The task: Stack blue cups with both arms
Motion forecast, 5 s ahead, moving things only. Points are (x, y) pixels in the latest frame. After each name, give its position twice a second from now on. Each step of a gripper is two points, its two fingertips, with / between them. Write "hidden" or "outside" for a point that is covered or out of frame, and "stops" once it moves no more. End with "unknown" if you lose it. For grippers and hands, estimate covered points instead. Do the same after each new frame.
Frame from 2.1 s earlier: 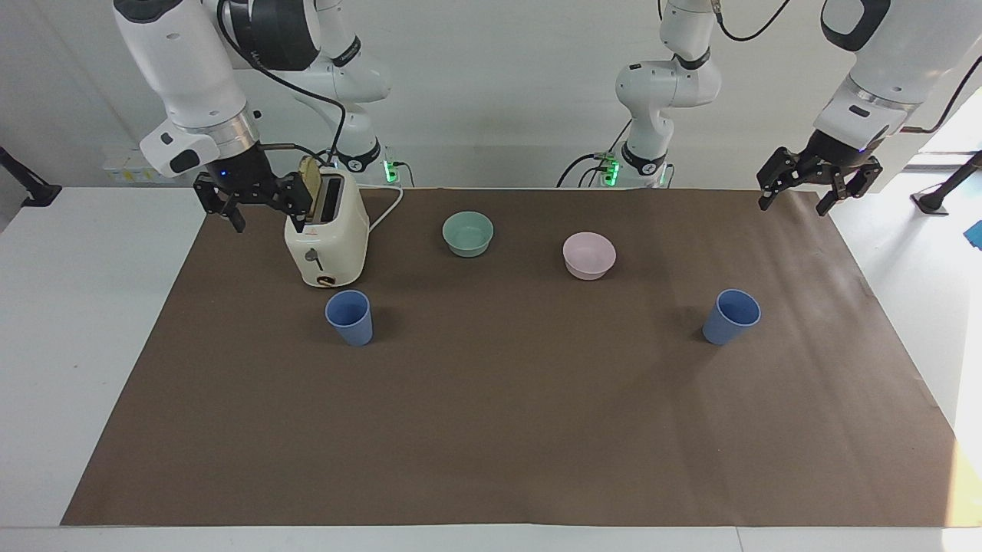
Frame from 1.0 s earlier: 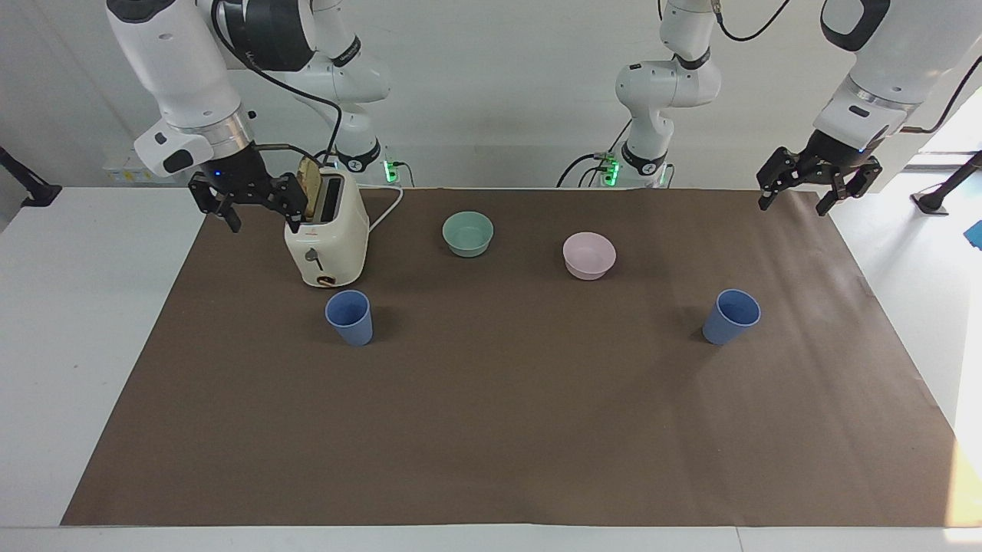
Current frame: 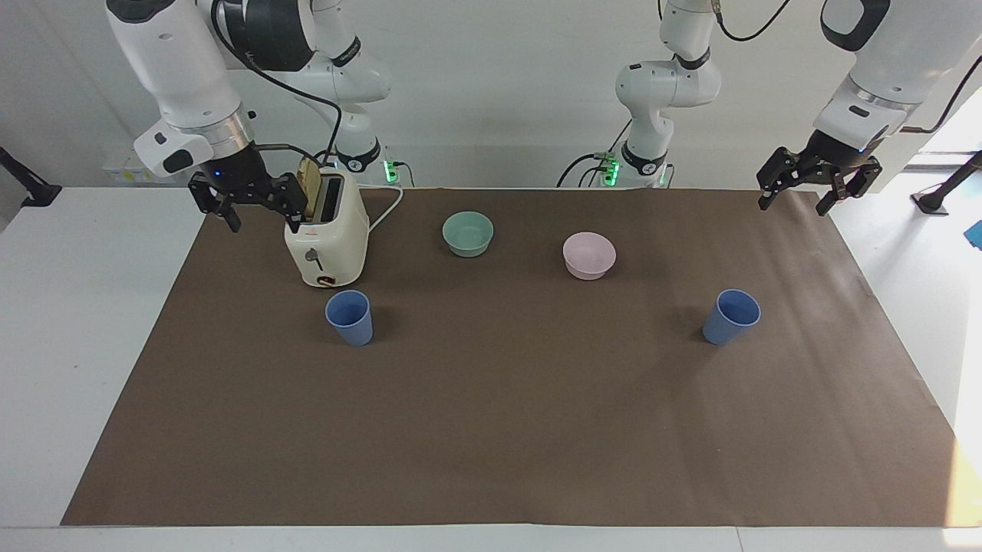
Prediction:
robot's left gripper: (766, 206)/(820, 210) (766, 206)/(820, 210) (766, 206)/(820, 210) (766, 206)/(820, 210) (766, 206)/(820, 210) (767, 206)/(821, 211) (767, 224)/(822, 230) (762, 258)/(813, 266) (760, 279)/(809, 287) (744, 299)/(790, 307) (735, 306)/(779, 313)

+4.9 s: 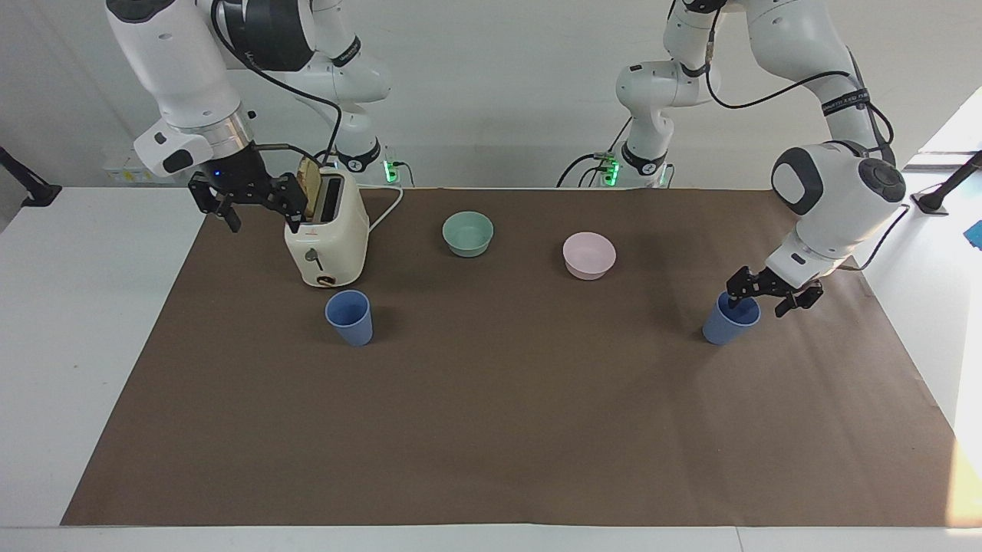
blue plastic cup: (732, 316) (732, 316) (731, 316) (724, 317) (684, 324) (601, 318) (535, 310) stops
robot's left gripper: (735, 306)/(779, 313) (736, 308)/(778, 314) (750, 314)/(757, 315) (751, 316)/(753, 316) (708, 322)/(710, 322) (611, 314)/(613, 314) (551, 307)/(553, 307) (539, 306)/(559, 308) (550, 308)/(593, 310) (630, 268)/(676, 273) (703, 250)/(752, 255)
robot's right gripper: (239, 228)/(293, 229) (239, 228)/(293, 229) (239, 228)/(293, 229) (239, 228)/(293, 229) (239, 228)/(293, 229) (239, 228)/(294, 229) (239, 228)/(294, 229) (239, 228)/(293, 229) (239, 228)/(293, 229) (249, 235)/(302, 236) (276, 268)/(325, 268)

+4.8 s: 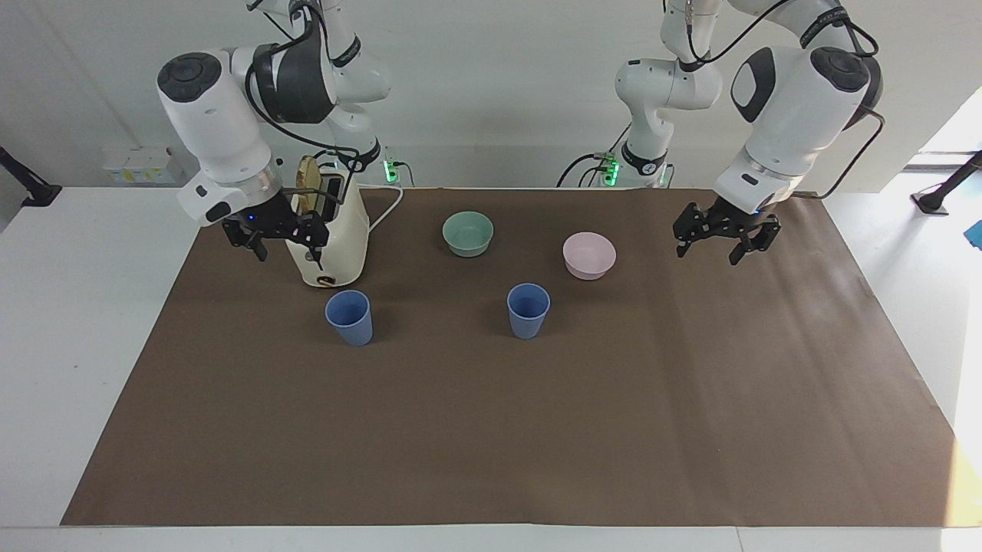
blue plastic cup: (350, 316) (350, 316) (350, 316) (348, 319) (347, 324) (354, 306) (415, 284) (475, 270) (516, 274) (526, 283) (532, 287)
robot's left gripper: (682, 255)/(730, 261) (733, 239)/(783, 243) (749, 225)/(801, 229) (750, 222)/(803, 226) (752, 221)/(805, 224) (766, 218)/(818, 220) stops
robot's right gripper: (265, 256)/(316, 257) (296, 285)/(343, 283) (302, 312)/(346, 311) (318, 326)/(339, 326) (329, 327)/(331, 327) (333, 310)/(335, 310) (387, 280)/(390, 280) (463, 266)/(465, 266) (496, 274)/(498, 274) (511, 284)/(513, 284) (510, 288)/(512, 288)

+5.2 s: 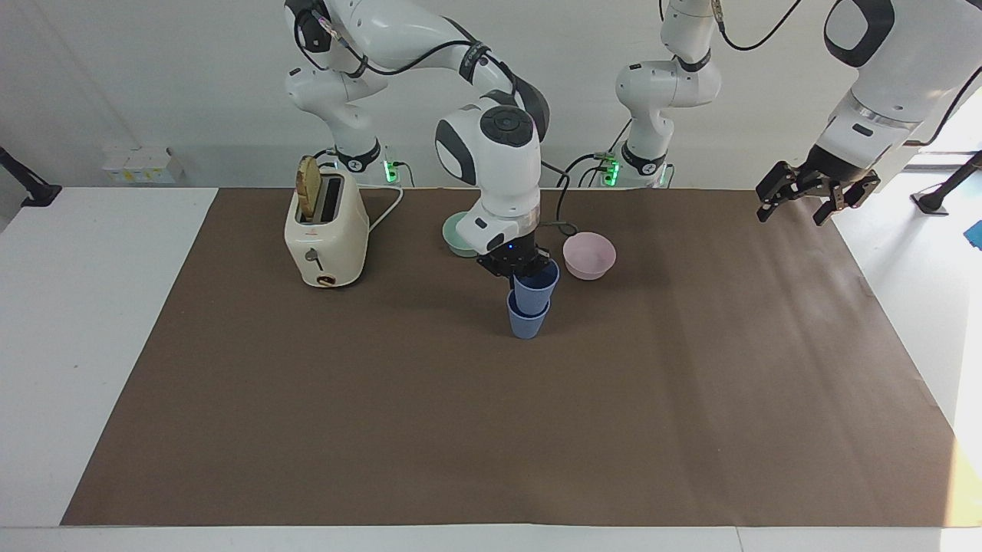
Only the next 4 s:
robot's right gripper: (513, 286)/(515, 286) (511, 289)/(513, 289) (499, 297)/(520, 298) (470, 284)/(516, 288) (358, 239)/(413, 244) (247, 197)/(307, 200) (221, 223)/(279, 224) stops

